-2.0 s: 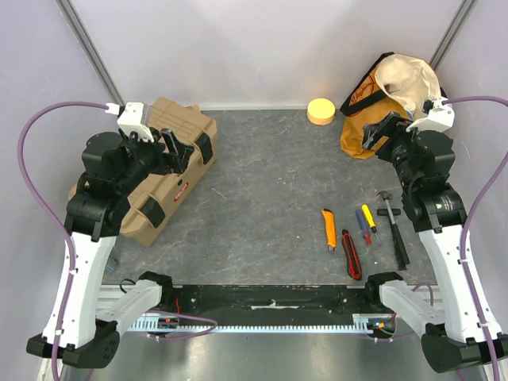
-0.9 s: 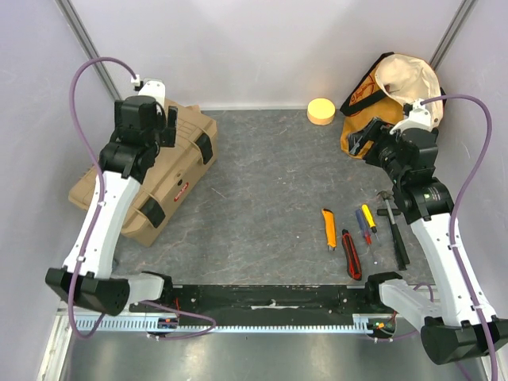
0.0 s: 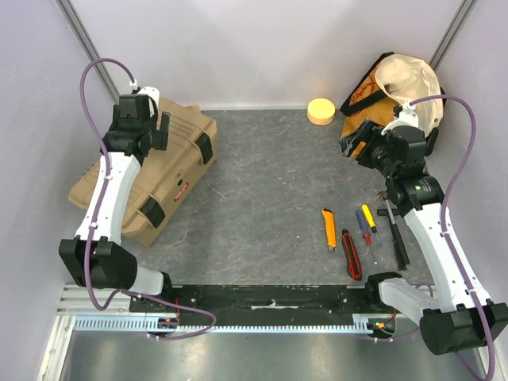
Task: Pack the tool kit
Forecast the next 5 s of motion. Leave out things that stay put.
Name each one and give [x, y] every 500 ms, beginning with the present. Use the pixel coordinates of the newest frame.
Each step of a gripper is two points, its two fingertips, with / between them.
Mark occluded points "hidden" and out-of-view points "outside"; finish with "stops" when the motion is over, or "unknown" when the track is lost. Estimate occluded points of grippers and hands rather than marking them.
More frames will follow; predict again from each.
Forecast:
tan plastic toolbox: [148, 171] [148, 171] [151, 171] [162, 170] [164, 170] [172, 172] [188, 169] [195, 166] stops
robot's left gripper: [125, 136]/[155, 140] [139, 140]/[152, 142] [152, 139]/[160, 141] [166, 135]/[183, 139] [159, 143]/[176, 148] [168, 144]/[172, 146] [190, 139]/[195, 140] [185, 136]/[207, 134] [167, 146]/[192, 143] [152, 162]/[176, 155] [151, 178]/[176, 170]
robot's right gripper: [341, 140]/[361, 148] [339, 140]/[359, 148] [339, 141]/[359, 149] [339, 146]/[358, 154] [337, 147]/[355, 156] [329, 154]/[346, 162] [288, 166]/[304, 173] [256, 146]/[270, 154] [249, 167]/[262, 175] [248, 180]/[259, 188] [231, 192]/[239, 202]

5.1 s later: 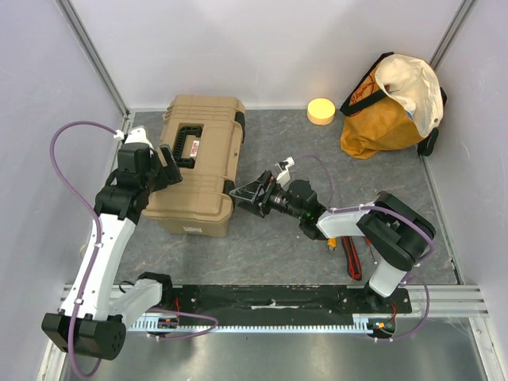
robot's left gripper: [152, 178]/[177, 170] [154, 178]/[179, 170] [153, 178]/[177, 170] [150, 177]/[174, 169] [160, 177]/[183, 170] [158, 176]/[182, 169] [157, 164]/[180, 156] [140, 166]/[163, 155] [145, 164]/[168, 153] [154, 163]/[174, 154] [164, 163]/[183, 154]
robot's right gripper: [231, 194]/[239, 203] [230, 196]/[235, 204] [230, 199]/[232, 207] [223, 203]/[227, 212] [219, 206]/[226, 215] [233, 190]/[238, 197] [248, 129]/[254, 141] [246, 126]/[244, 143] [246, 116]/[242, 133] [244, 124]/[242, 142] [242, 120]/[237, 137]

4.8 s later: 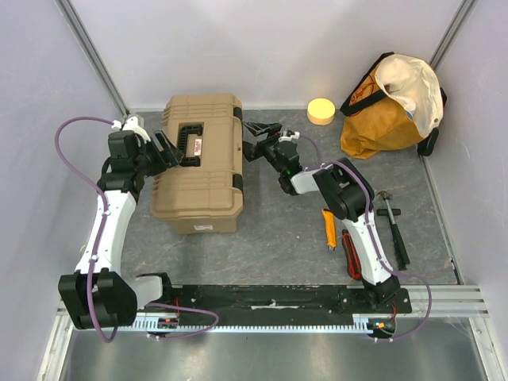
robot's left gripper: [164, 163]/[183, 155] [158, 168]/[178, 157] [147, 155]/[168, 142] [160, 152]/[179, 140] [162, 150]/[181, 139] [163, 149]/[181, 139] stops
robot's right gripper: [242, 123]/[239, 140] [244, 124]/[239, 141] [247, 119]/[243, 136] [246, 118]/[240, 132] [246, 126]/[245, 132] [250, 128]/[250, 132] [253, 112]/[252, 124] [249, 118]/[247, 133] [246, 117]/[242, 130] [247, 122]/[245, 131] [250, 122]/[249, 131]

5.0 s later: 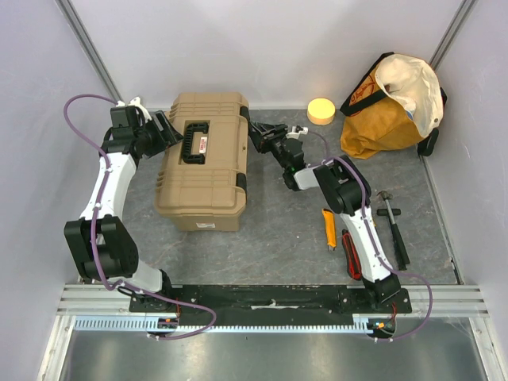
robot's left gripper: [166, 148]/[183, 139] [166, 148]/[182, 139] [166, 148]/[182, 139] [166, 148]/[182, 139] [164, 148]/[181, 139] [157, 158]/[176, 149] [157, 181]/[176, 172] stops
robot's right gripper: [250, 122]/[249, 131] [255, 120]/[255, 125] [253, 111]/[256, 124] [242, 112]/[252, 125] [259, 117]/[271, 133] [274, 145]/[288, 161] [255, 181]/[264, 197] [248, 183]/[250, 201] [245, 178]/[242, 197] [246, 184]/[246, 193] [247, 186]/[249, 204]

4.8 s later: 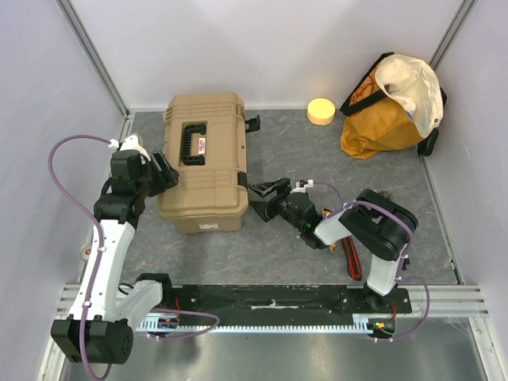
tan plastic toolbox: [203, 162] [202, 161] [202, 161] [208, 156] [213, 154] stops
robot's left gripper: [160, 182]/[178, 174] [160, 182]/[178, 174] [159, 182]/[177, 173] [164, 176]/[181, 168] [171, 170]/[190, 161] [173, 172]/[194, 164] [170, 181]/[192, 173] [168, 187]/[190, 179] [168, 188]/[190, 179] stops
robot's right gripper: [247, 185]/[249, 201] [246, 186]/[245, 206] [244, 182]/[243, 197] [248, 181]/[246, 198] [256, 180]/[252, 200] [260, 183]/[256, 202] [269, 177]/[263, 194] [266, 179]/[262, 197] [258, 171]/[253, 190] [257, 176]/[254, 189] [258, 177]/[257, 188]

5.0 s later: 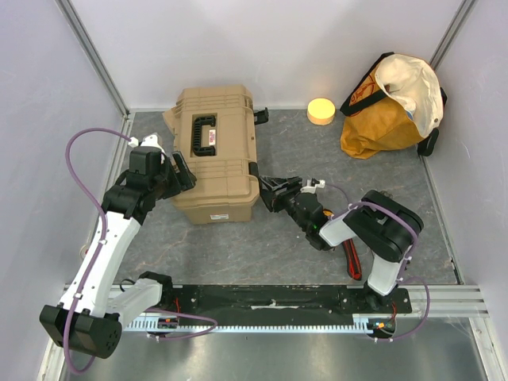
robot's left gripper: [172, 187]/[194, 179] [171, 187]/[193, 179] [171, 188]/[193, 180] [171, 187]/[192, 179] [169, 186]/[191, 179] [161, 167]/[184, 159] [161, 173]/[184, 165] [162, 178]/[184, 171] [155, 179]/[178, 171] [164, 177]/[187, 168] [169, 182]/[189, 175]
robot's right gripper: [258, 177]/[257, 188] [262, 178]/[263, 183] [257, 169]/[266, 183] [249, 166]/[265, 179] [278, 165]/[297, 177] [237, 121]/[260, 124] [194, 145]/[215, 143] [182, 137]/[203, 137] [179, 128]/[199, 130] [185, 130]/[205, 132] [210, 134]/[220, 133]

